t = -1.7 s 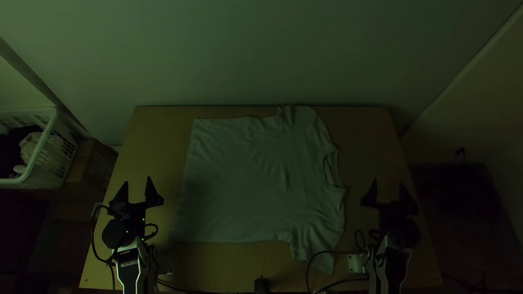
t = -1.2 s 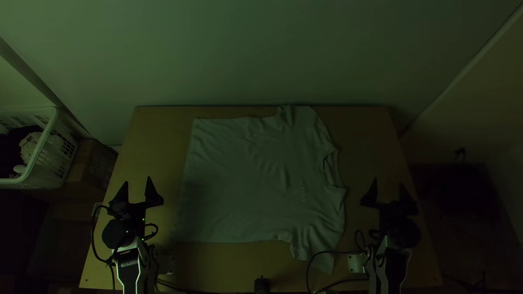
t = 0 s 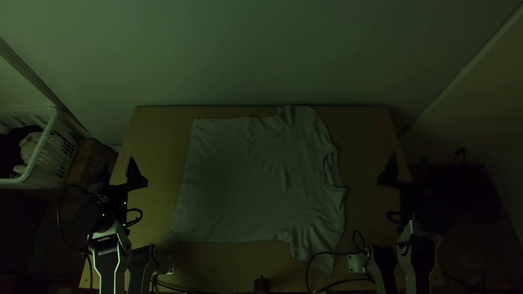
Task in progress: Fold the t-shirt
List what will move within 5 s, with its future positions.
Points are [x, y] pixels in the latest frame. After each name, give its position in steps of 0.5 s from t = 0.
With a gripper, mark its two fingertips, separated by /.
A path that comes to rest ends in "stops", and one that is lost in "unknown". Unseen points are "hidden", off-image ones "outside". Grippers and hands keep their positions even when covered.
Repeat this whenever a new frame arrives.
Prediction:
robot's left gripper: [108, 161]/[136, 155] [92, 109]/[123, 104] [111, 82]/[140, 80] [146, 89]/[170, 88] [165, 103]/[187, 102] [175, 118]/[195, 118] [180, 121]/[200, 121] [184, 120]/[203, 120] stops
robot's right gripper: [392, 149]/[422, 154] [397, 107]/[429, 111] [382, 79]/[412, 81] [356, 82]/[381, 82] [336, 93]/[358, 93] [328, 102]/[349, 102] [324, 105]/[344, 104] [320, 108]/[340, 107] [318, 110]/[337, 109] [315, 118]/[334, 119] [308, 118]/[327, 118]

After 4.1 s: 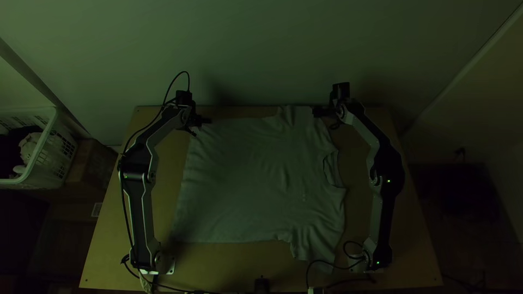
robot's left gripper: [187, 121]/[206, 122] [185, 122]/[204, 123] [184, 122]/[203, 124] [183, 120]/[202, 121] [182, 117]/[202, 118] [192, 117]/[192, 117] [192, 117]/[192, 117] [191, 117]/[191, 117] [189, 114]/[192, 114] [189, 103]/[189, 103] [191, 115]/[191, 115]
robot's right gripper: [318, 110]/[337, 110] [315, 118]/[333, 119] [308, 118]/[326, 118] [319, 115]/[338, 117] [319, 116]/[337, 117] [316, 113]/[334, 115] [309, 116]/[328, 117] [306, 117]/[323, 118] [311, 110]/[330, 112] [315, 103]/[334, 105] [317, 115]/[337, 115]

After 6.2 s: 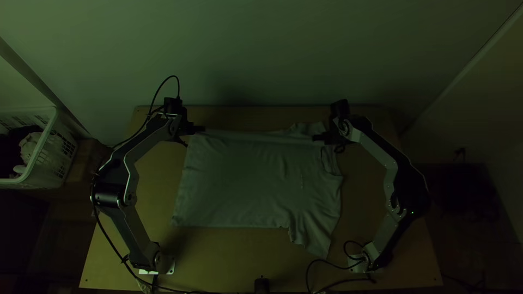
robot's left gripper: [189, 128]/[189, 128] [190, 139]/[190, 139] [179, 142]/[200, 142] [170, 139]/[192, 139] [150, 158]/[175, 159] [151, 198]/[175, 201] [154, 212]/[177, 218] [159, 216]/[180, 226] [162, 217]/[182, 227] [163, 214]/[184, 224] [163, 213]/[184, 223]
robot's right gripper: [317, 140]/[338, 139] [319, 152]/[339, 151] [325, 152]/[346, 152] [337, 141]/[361, 144] [349, 159]/[375, 163] [342, 194]/[367, 195] [336, 206]/[359, 208] [332, 214]/[354, 217] [326, 223]/[349, 224] [320, 230]/[342, 230] [319, 231]/[341, 231]

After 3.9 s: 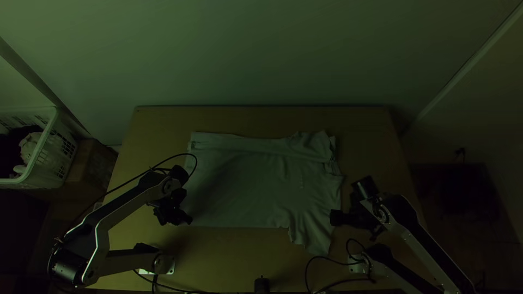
light grey t-shirt: [262, 184] [262, 184] [262, 184] [262, 184] [263, 182] [264, 175] [263, 165] [262, 159] [262, 156] stops
robot's left gripper: [161, 218]/[182, 228] [163, 215]/[183, 225] [163, 213]/[184, 223] [164, 211]/[184, 221] [165, 205]/[185, 213] [170, 185]/[173, 186] [171, 162]/[175, 163] [177, 144]/[180, 145] [181, 135]/[181, 135] [170, 132]/[191, 136] [171, 134]/[190, 132]
robot's right gripper: [327, 221]/[350, 223] [321, 229]/[343, 229] [319, 231]/[341, 231] [317, 230]/[339, 227] [315, 221]/[337, 218] [323, 204]/[346, 203] [327, 179]/[350, 179] [327, 157]/[349, 159] [323, 142]/[344, 144] [323, 134]/[344, 136] [331, 120]/[353, 123]

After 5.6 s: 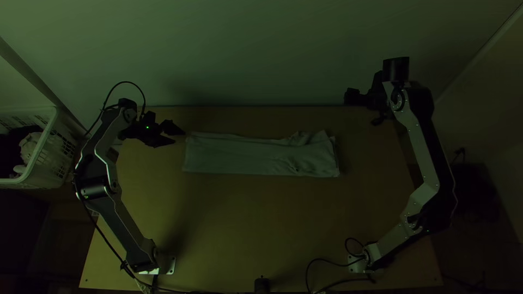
light grey t-shirt: [261, 154] [261, 154] [262, 154] [252, 155] [240, 156] [216, 156] [200, 156] [214, 154] [227, 154] [233, 155] [235, 155]
robot's left gripper: [174, 143]/[186, 134] [181, 150]/[191, 142] [202, 150]/[213, 144] [209, 151]/[223, 147] [173, 154]/[190, 148] [133, 148]/[153, 143] [137, 137]/[162, 139] [167, 122]/[192, 130] [206, 129]/[228, 139] [234, 135]/[254, 146] [249, 132]/[269, 142]
robot's right gripper: [345, 97]/[369, 102] [348, 94]/[373, 99] [344, 96]/[369, 100] [344, 102]/[369, 107] [343, 108]/[367, 113] [347, 112]/[371, 118] [356, 115]/[380, 122] [362, 119]/[386, 127] [368, 124]/[392, 133] [366, 132]/[390, 141] [364, 137]/[387, 145]

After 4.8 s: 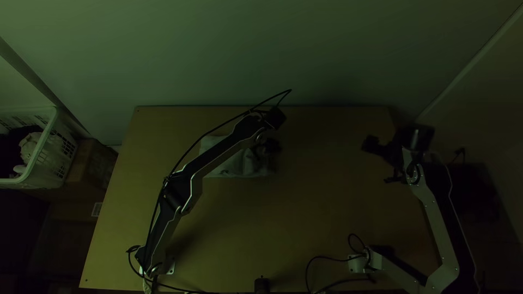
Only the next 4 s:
robot's left gripper: [249, 134]/[268, 145] [237, 118]/[260, 127] [191, 90]/[219, 95] [107, 83]/[140, 81] [99, 133]/[133, 132] [116, 173]/[147, 172] [123, 175]/[152, 173] [133, 180]/[160, 179] [132, 180]/[159, 178]
robot's right gripper: [364, 137]/[388, 145] [364, 135]/[388, 141] [377, 111]/[404, 117] [413, 96]/[450, 99] [418, 131]/[459, 133] [399, 156]/[437, 157] [374, 169]/[406, 169] [363, 176]/[389, 177] [363, 176]/[390, 177]

